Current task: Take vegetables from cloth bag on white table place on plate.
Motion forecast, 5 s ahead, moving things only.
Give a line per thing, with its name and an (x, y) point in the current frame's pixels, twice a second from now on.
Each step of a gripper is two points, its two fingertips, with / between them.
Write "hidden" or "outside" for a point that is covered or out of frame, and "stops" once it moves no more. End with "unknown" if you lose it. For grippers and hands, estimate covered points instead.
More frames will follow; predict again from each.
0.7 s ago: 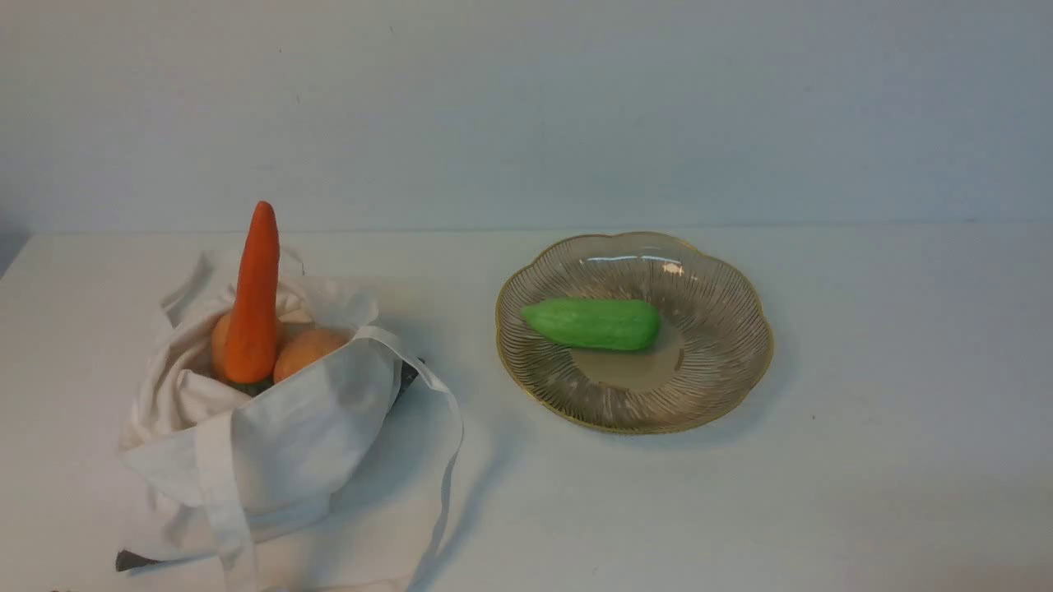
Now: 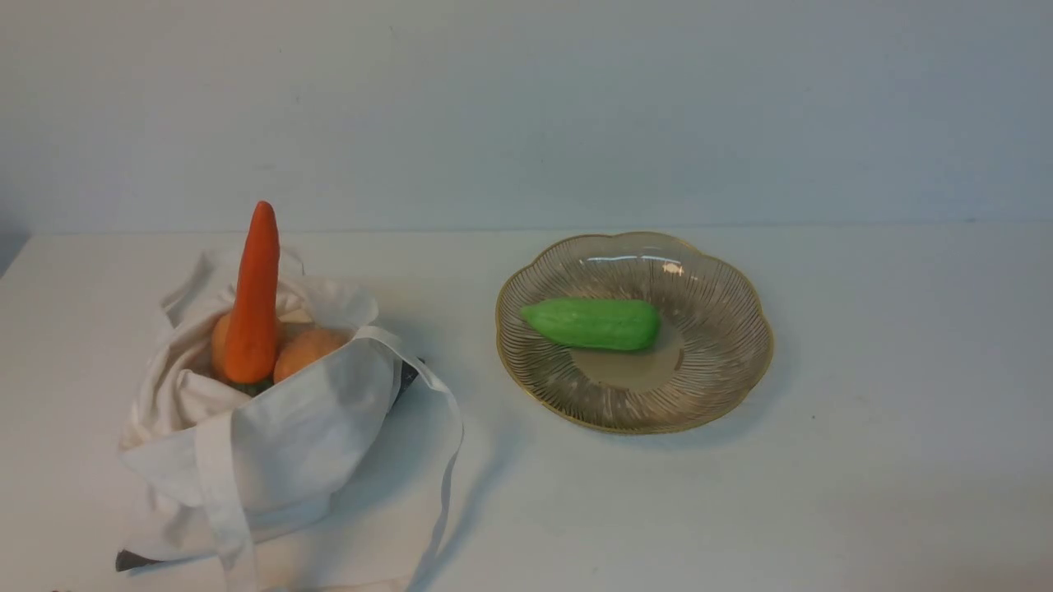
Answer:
orange carrot with green leaves: (253, 306) (253, 306) (253, 306) (253, 306) (270, 288) (287, 271) (304, 253) (509, 243) (610, 346) (648, 360) (647, 360)
robot's left gripper: outside outside outside (79, 323)/(79, 323) (197, 234)/(222, 242) (238, 252)/(310, 273) (349, 180)/(372, 194) (608, 181)/(629, 200) (634, 262)/(664, 292) (626, 221)/(679, 271) (406, 69)/(407, 69)

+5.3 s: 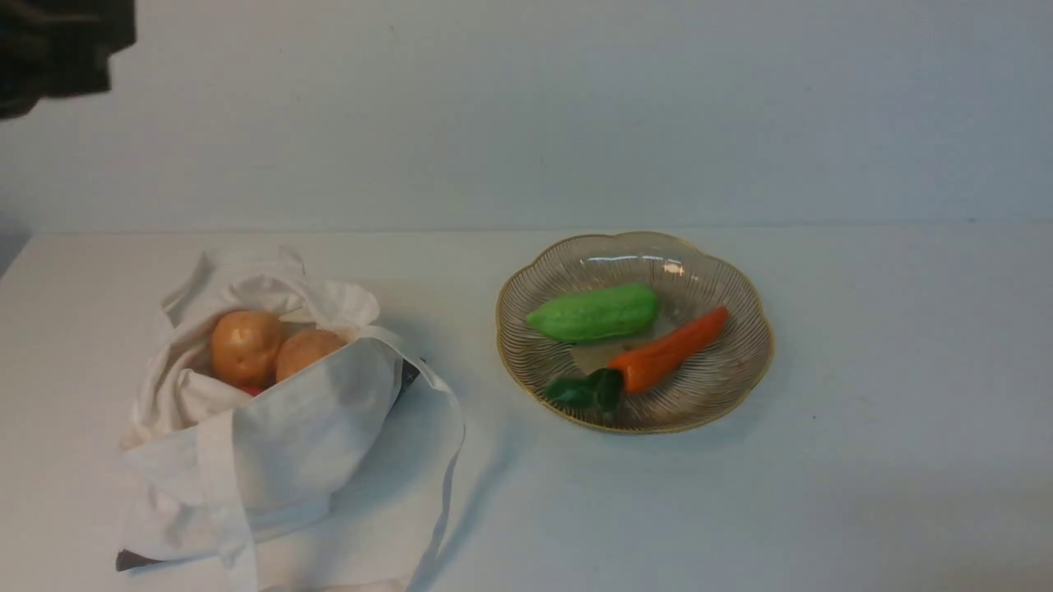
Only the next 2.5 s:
robot's left gripper: (138, 11)/(138, 11) outside outside (5, 562)/(5, 562) outside outside

